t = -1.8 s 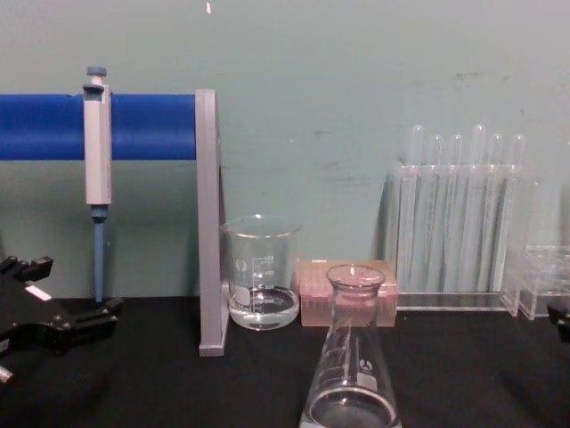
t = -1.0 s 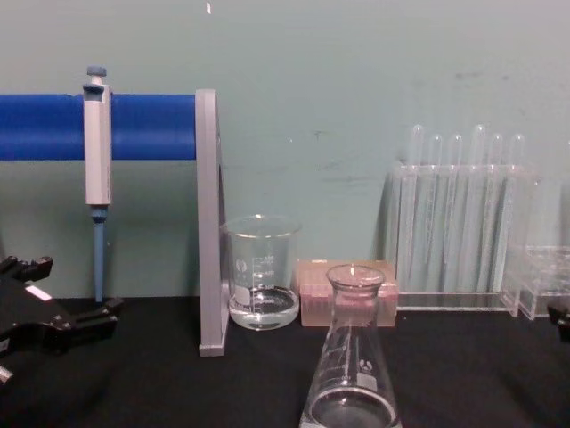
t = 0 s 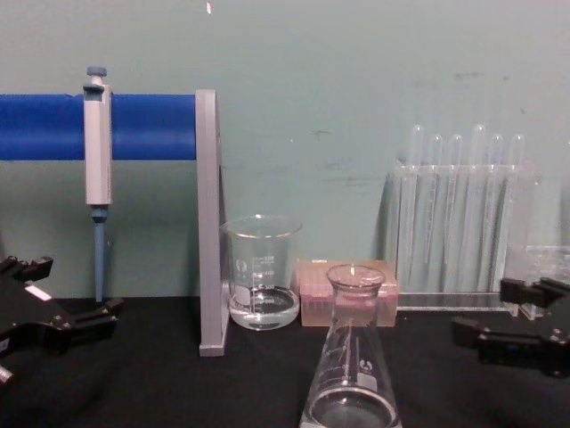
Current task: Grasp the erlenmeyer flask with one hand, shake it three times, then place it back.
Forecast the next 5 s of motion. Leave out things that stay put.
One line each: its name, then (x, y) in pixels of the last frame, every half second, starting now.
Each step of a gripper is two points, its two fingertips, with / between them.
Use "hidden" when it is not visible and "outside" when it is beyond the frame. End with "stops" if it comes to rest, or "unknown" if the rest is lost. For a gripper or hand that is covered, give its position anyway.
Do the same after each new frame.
glass erlenmeyer flask: (352, 364) (352, 364) (352, 364) (352, 364) (352, 364) (352, 364) (352, 364) (353, 354) (364, 316) (372, 272) (376, 242)
robot's right gripper: (458, 326)/(505, 286) (391, 333)/(434, 292) (344, 333)/(387, 293) (315, 324)/(360, 286) (305, 320)/(352, 282) (307, 318)/(349, 284) (317, 309)/(339, 291) (320, 303)/(341, 287) (332, 254)/(354, 240) (344, 191)/(369, 180) (351, 170)/(376, 160)

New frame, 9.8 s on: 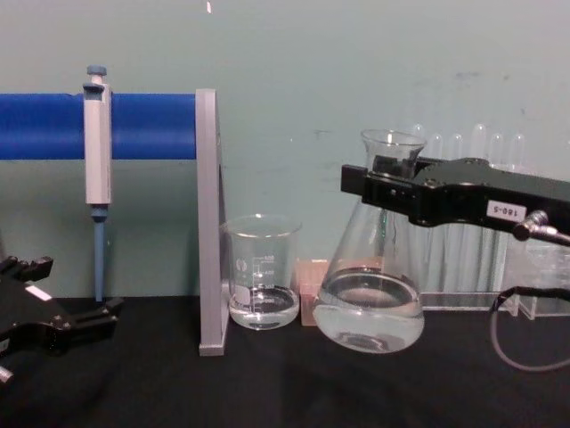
glass erlenmeyer flask: (373, 246) (342, 264) (307, 286) (262, 317) (274, 309) (350, 273) (427, 237) (396, 248) (366, 259) (329, 276) (273, 309)
robot's right gripper: (349, 173)/(374, 163) (336, 178)/(361, 168) (270, 206)/(295, 191) (211, 238)/(235, 216) (229, 223)/(254, 204) (325, 184)/(350, 173) (405, 170)/(431, 161) (422, 170)/(448, 161) (375, 176)/(400, 165) (295, 199)/(320, 185) (227, 231)/(251, 210)

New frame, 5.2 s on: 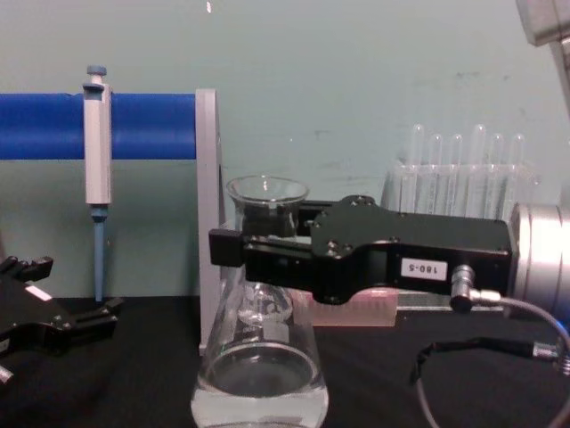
glass erlenmeyer flask: (262, 317) (281, 306) (366, 260) (429, 243) (435, 245) (412, 251) (357, 264) (331, 282) (326, 316) (327, 343) (328, 362)
robot's right gripper: (215, 239)/(239, 216) (236, 229)/(259, 208) (331, 192)/(356, 178) (405, 178)/(431, 168) (436, 176)/(463, 166) (387, 181)/(413, 170) (318, 195)/(343, 182) (299, 210)/(324, 195) (291, 247)/(315, 232) (295, 280)/(319, 264) (295, 302)/(317, 286)

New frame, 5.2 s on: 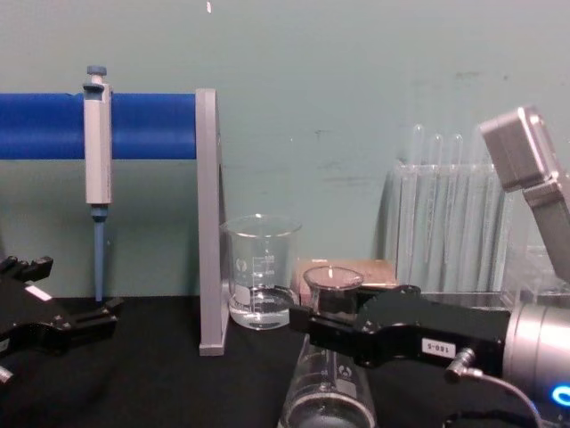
robot's right gripper: (295, 309)/(318, 293) (295, 313)/(317, 297) (287, 322)/(325, 294) (282, 326)/(332, 290) (320, 335)/(367, 295) (415, 289)/(463, 257) (464, 255)/(533, 246) (451, 327)/(519, 314) (447, 340)/(514, 324) stops

